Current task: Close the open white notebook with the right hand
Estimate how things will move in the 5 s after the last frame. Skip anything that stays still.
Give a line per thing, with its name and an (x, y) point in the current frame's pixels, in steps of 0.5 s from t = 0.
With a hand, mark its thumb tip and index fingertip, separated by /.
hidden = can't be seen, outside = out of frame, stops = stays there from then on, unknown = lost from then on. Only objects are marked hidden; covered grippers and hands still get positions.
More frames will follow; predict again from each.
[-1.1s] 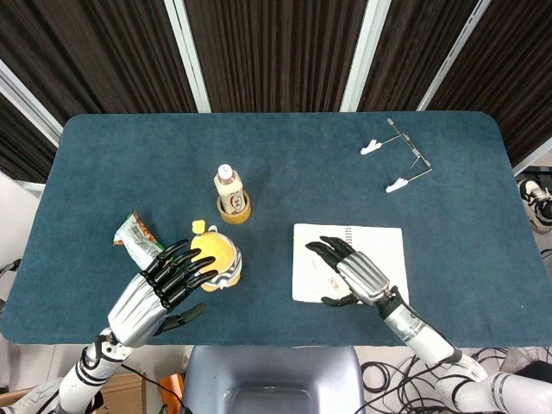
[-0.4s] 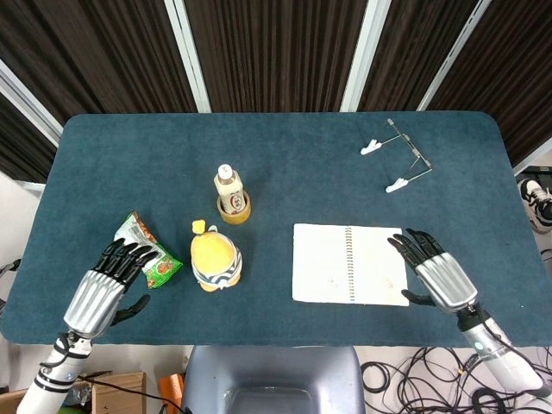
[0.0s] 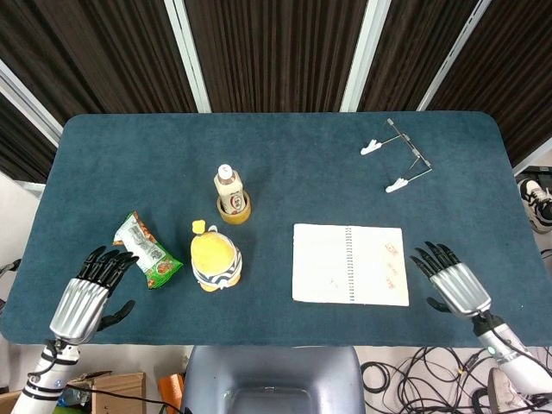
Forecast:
white spiral notebook: (349, 264) (349, 264) (349, 264) (349, 264) (344, 261) (331, 254) (331, 252) (357, 258) (356, 261) (348, 262) (348, 264)
right hand: (428, 299)/(411, 257) (409, 298)/(388, 267) (409, 295)/(392, 267) (406, 296)/(388, 268) (400, 294)/(382, 270) (386, 285)/(372, 264) (377, 279)/(367, 265) (397, 271)/(387, 263) (378, 271)/(363, 272) (353, 279)/(333, 279) (370, 271)/(344, 247)

